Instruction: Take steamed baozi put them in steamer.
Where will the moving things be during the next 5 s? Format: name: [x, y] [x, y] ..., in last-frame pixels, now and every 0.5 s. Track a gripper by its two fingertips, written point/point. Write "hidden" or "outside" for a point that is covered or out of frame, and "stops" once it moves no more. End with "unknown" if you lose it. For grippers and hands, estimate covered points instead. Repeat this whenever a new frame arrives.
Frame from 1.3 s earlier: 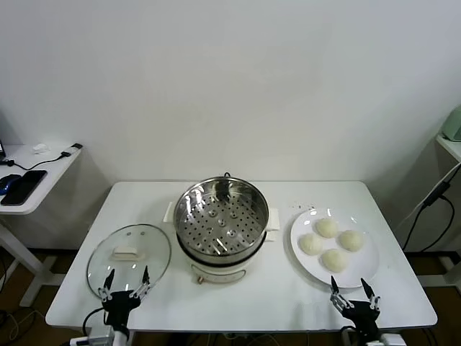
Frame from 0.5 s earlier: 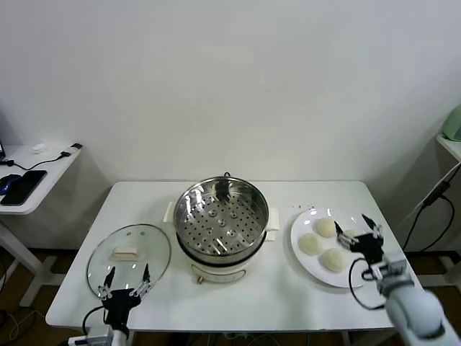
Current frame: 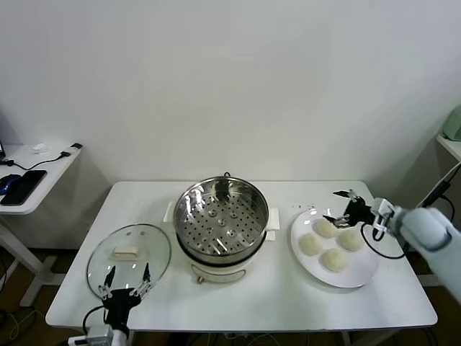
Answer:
white steamed baozi: [327, 227] [327, 227] [327, 227] [327, 227] [324, 223] [306, 198] [261, 178] [228, 197] [223, 201] stops
robot's left gripper: [114, 268]/[146, 265] [114, 271]/[146, 268] [113, 275]/[145, 271] [114, 278]/[146, 275] [115, 279]/[147, 276] [115, 278]/[147, 275] [119, 276]/[152, 274] [116, 279]/[150, 276] stops
robot's right gripper: [332, 197]/[323, 221] [337, 207]/[340, 231] [330, 211]/[333, 233] [326, 217]/[329, 238] [325, 220]/[327, 235] [310, 187]/[315, 203] [239, 176]/[253, 191] [218, 197]/[237, 203] [216, 200]/[234, 204] [211, 198]/[236, 205] [224, 181]/[249, 193]

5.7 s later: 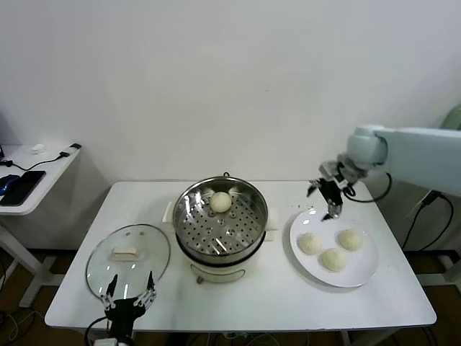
white steamed baozi: [310, 244] [310, 244] [310, 244] [308, 226] [294, 210] [236, 198] [205, 209] [197, 216] stops
robot's left gripper: [116, 276]/[149, 272] [115, 280]/[149, 276] [115, 281]/[149, 277] [117, 280]/[150, 276] [118, 277]/[151, 274] [124, 276]/[157, 273] stops
robot's right gripper: [313, 201]/[325, 226] [317, 225]/[323, 249] [312, 232]/[316, 255] [314, 234]/[316, 252] [299, 191]/[302, 208] [235, 183]/[237, 202] [206, 202]/[206, 220] [200, 206]/[199, 229] [217, 194]/[219, 220] [301, 193]/[307, 220] [342, 236]/[350, 264]

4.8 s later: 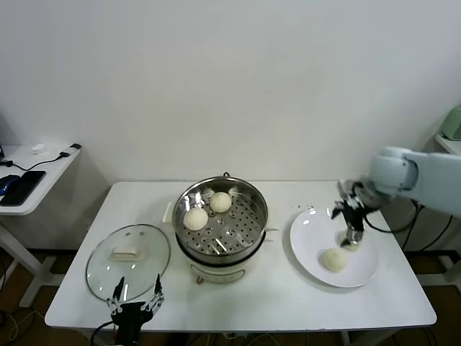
white steamed baozi: [334, 259] [334, 259] [334, 259] [334, 259] [332, 249] [302, 193] [250, 202] [231, 218] [221, 231] [213, 241] [213, 241]
robot's left gripper: [123, 278]/[157, 275] [123, 282]/[158, 279] [127, 283]/[162, 280] [132, 284]/[167, 281] stops
robot's right gripper: [336, 222]/[343, 249] [346, 247]/[353, 274] [339, 249]/[344, 275] [335, 248]/[338, 273] [332, 248]/[335, 267] [303, 184]/[311, 203] [236, 196]/[256, 209] [211, 234]/[233, 240] [200, 239]/[228, 246] [213, 218]/[242, 227] [288, 174]/[307, 196]

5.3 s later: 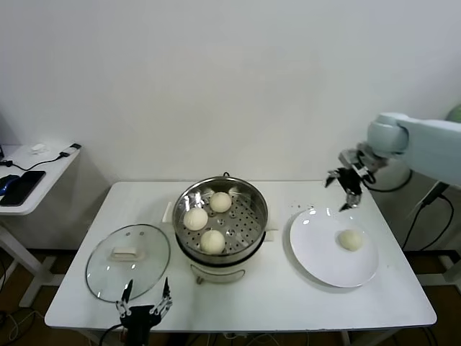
white steamed baozi: [351, 240] [351, 240] [351, 240] [351, 240] [347, 235] [341, 213] [289, 195] [257, 202] [245, 216] [242, 220] [242, 220]
robot's right gripper: [328, 188]/[340, 212] [350, 215]/[359, 239] [352, 226]/[360, 250] [350, 229]/[357, 252] [349, 230]/[355, 250] [340, 208]/[346, 227] [290, 180]/[296, 201] [247, 195]/[251, 217] [244, 206]/[247, 226] [243, 209]/[247, 233] [232, 187]/[234, 213]

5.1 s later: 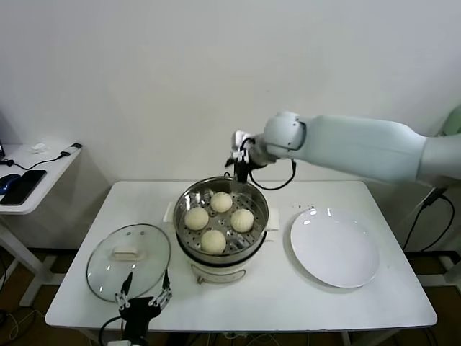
glass lid with white handle: [129, 262] [129, 262] [129, 262] [129, 262] [129, 262] [129, 262] [129, 262] [129, 262] [122, 262] [110, 238] [135, 217]
robot's left gripper: [132, 275]/[166, 272] [127, 266]/[160, 262] [125, 256]/[158, 253] [115, 249]/[150, 249] [103, 246]/[126, 257] [109, 252]/[120, 266] [114, 241]/[122, 256] [118, 246]/[121, 254] [118, 247]/[119, 248] [92, 226]/[93, 227] [109, 197]/[110, 199]
robot's right gripper: [229, 174]/[228, 200] [264, 122]/[248, 144] [330, 149]/[306, 159] [354, 232]/[328, 235] [361, 259]/[334, 259] [364, 265]/[336, 265] [366, 269]/[337, 268] [363, 272]/[335, 272] stops

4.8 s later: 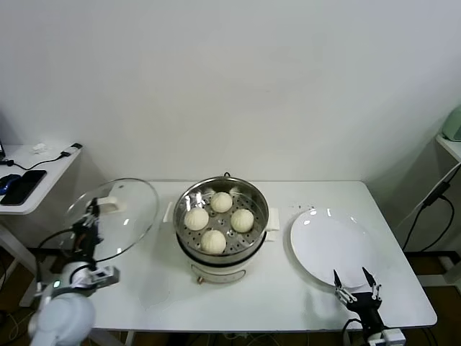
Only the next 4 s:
glass lid with white handle: [109, 220] [173, 213] [215, 208] [222, 215] stops
robot's left gripper: [88, 204]/[90, 206] [150, 193]/[151, 195] [202, 187]/[203, 189] [215, 194]/[216, 196] [213, 195]/[213, 197] [215, 195]/[218, 204] [204, 185]/[223, 204] [129, 202]/[162, 208] [117, 244]/[147, 243]
robot's right gripper: [366, 271]/[337, 272] [359, 268]/[330, 270] [358, 268]/[329, 270] [368, 268]/[338, 268] [372, 268]/[341, 268] [367, 267]/[336, 268] [366, 267]/[335, 267] [367, 261]/[336, 261] [369, 263]/[338, 262]

